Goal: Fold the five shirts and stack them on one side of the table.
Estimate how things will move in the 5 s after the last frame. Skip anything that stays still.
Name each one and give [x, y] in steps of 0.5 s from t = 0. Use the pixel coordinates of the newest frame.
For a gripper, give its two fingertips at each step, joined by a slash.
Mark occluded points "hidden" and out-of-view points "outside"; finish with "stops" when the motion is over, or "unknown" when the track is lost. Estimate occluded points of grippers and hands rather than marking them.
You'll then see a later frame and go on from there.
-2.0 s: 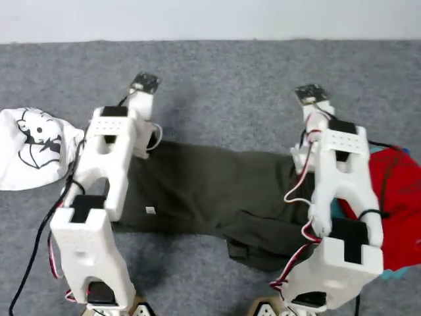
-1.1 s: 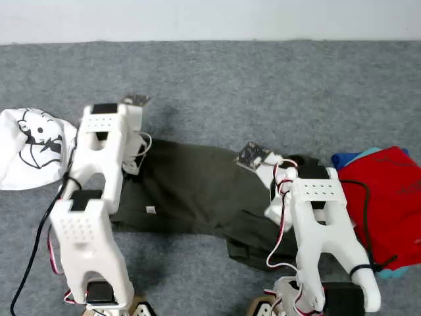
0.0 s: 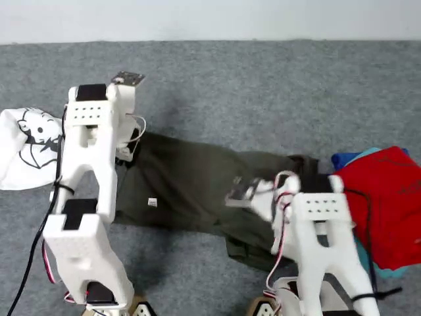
dark olive green garment: [220, 196] [220, 196] [220, 196] [219, 196] [218, 193] [213, 187] [210, 184] stops
left gripper: [122, 166]/[127, 167] [121, 170]/[126, 171] [121, 171]/[126, 172] [121, 171]/[126, 172] [121, 171]/[126, 172] [121, 171]/[126, 172] [119, 171]/[124, 173] [110, 172]/[117, 173] [101, 173]/[109, 174] stops
right gripper: [278, 249]/[287, 234] [259, 259]/[264, 240] [251, 262]/[253, 250] [248, 257]/[249, 252] [241, 248]/[242, 243] [235, 227]/[237, 221] [245, 198]/[249, 191] [253, 191]/[259, 183] [261, 185]/[268, 174] [264, 194]/[273, 182] [266, 205]/[277, 193]

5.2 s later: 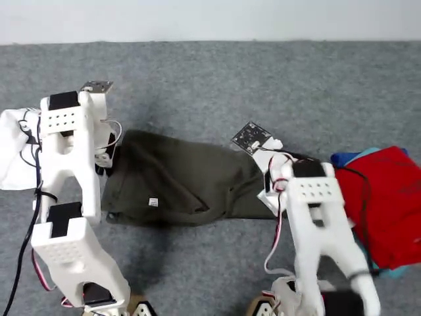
dark olive green garment: [208, 182] [208, 183] [209, 183] [220, 183] [239, 183] [258, 182] [263, 186] [264, 187] [264, 187] [263, 186] [261, 185]
left gripper: [100, 174]/[109, 174] [106, 178]/[114, 179] [112, 183]/[119, 184] [155, 184]/[161, 185] [222, 183]/[227, 185] [289, 182]/[293, 185] [301, 186]/[308, 196] [307, 160]/[320, 174] [225, 140]/[238, 146] [214, 160]/[222, 164] [198, 152]/[205, 155]
right gripper: [267, 209]/[278, 197] [270, 212]/[280, 201] [273, 215]/[283, 205] [296, 217]/[307, 209] [333, 219]/[345, 215] [370, 221]/[383, 221] [372, 222]/[385, 222] [372, 222]/[385, 222] [325, 209]/[337, 205] [261, 190]/[272, 182] [250, 183]/[259, 176]

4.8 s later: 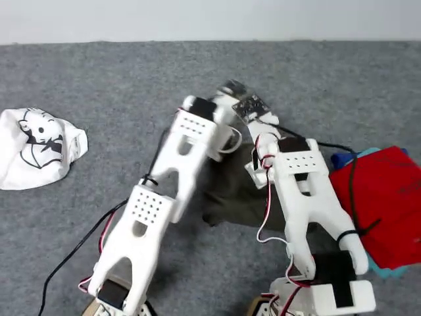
dark olive green garment: [262, 185] [260, 185] [258, 185] [258, 186] [258, 186] [258, 187] [259, 186] [266, 184] [301, 176] [336, 169] [357, 163]
left gripper: [212, 156]/[219, 160] [177, 146]/[185, 148] [170, 144]/[178, 145] stops
right gripper: [256, 183]/[266, 176] [242, 184]/[250, 177] [239, 185]/[247, 179] [256, 198]/[265, 191] [276, 215]/[287, 206] [283, 215]/[294, 207] [285, 197]/[299, 191] [294, 178]/[309, 175] [336, 173]/[346, 172] [378, 168]/[383, 170] [397, 160]/[401, 164]

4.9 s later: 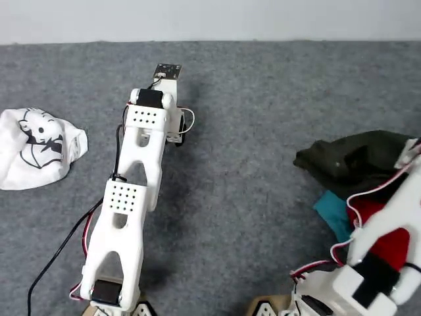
dark olive green garment: [361, 165] [341, 157] [376, 142] [389, 184] [395, 209] [397, 223] [398, 229] stops
white shirt with cartoon print: [37, 149] [37, 149] [37, 149] [37, 149] [37, 149] [37, 149] [37, 149] [37, 149] [37, 149] [43, 143] [57, 128]
left gripper: [170, 144]/[178, 145] [170, 144]/[178, 145] [170, 144]/[178, 145] [170, 144]/[178, 145] [170, 144]/[178, 145] [170, 144]/[178, 145] [170, 144]/[178, 145] [157, 139]/[167, 140] [83, 140]/[96, 135] [14, 142]/[26, 133] [46, 120]/[53, 115]
right gripper: [408, 167]/[411, 171] [356, 132]/[361, 133] [403, 130]/[407, 132] [416, 195]/[417, 199] [417, 217]/[419, 223] [409, 212]/[416, 219] [380, 218]/[390, 224] [355, 226]/[368, 229] [358, 228]/[371, 228] [353, 229]/[365, 228] [345, 227]/[358, 226]

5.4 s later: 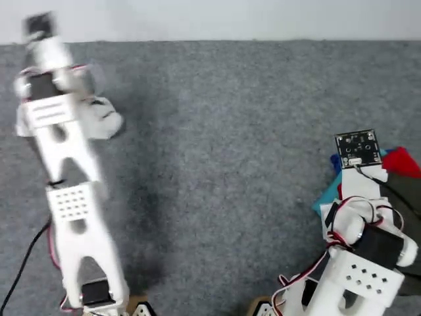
white shirt with cartoon print: [69, 116] [160, 138] [235, 157] [240, 162] [240, 162] [232, 159] [210, 151] [196, 156] [192, 171] [187, 172] [185, 174]
left gripper: [71, 102]/[76, 101] [201, 148]/[205, 150] [302, 185]/[307, 190] [258, 166]/[271, 175] [202, 149]/[219, 154] [189, 142]/[203, 147] [168, 107]/[176, 109] [156, 87]/[161, 88] [138, 100]/[142, 100] [111, 126]/[116, 125] [108, 130]/[112, 130]
right gripper: [339, 226]/[352, 224] [339, 226]/[352, 224] [339, 226]/[352, 224] [339, 226]/[352, 224] [339, 226]/[352, 224] [339, 226]/[351, 224] [336, 227]/[349, 225] [296, 233]/[308, 226] [216, 238]/[225, 224] [169, 240]/[174, 223] [143, 249]/[145, 238]

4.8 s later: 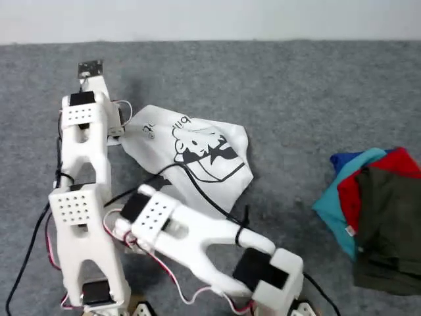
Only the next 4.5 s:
white shirt with cartoon print: [186, 174] [183, 172] [186, 159] [196, 146] [205, 121] [214, 96] [204, 92] [201, 172] [194, 148] [202, 148]
left gripper: [114, 139]/[118, 138] [101, 119]/[105, 118] [95, 107]/[100, 107] [95, 101]/[100, 100] [93, 71]/[98, 70] [91, 41]/[97, 40] [49, 14]/[61, 14] [0, 89]/[8, 88] [55, 69]/[66, 71] [108, 86]/[115, 88]
right gripper: [145, 249]/[149, 232] [145, 244]/[146, 239] [173, 216]/[175, 211] [225, 157]/[229, 153] [273, 91]/[279, 89] [322, 26]/[330, 25] [357, 4]/[370, 3] [396, 59]/[414, 61] [320, 30]/[330, 28] [289, 38]/[295, 35]

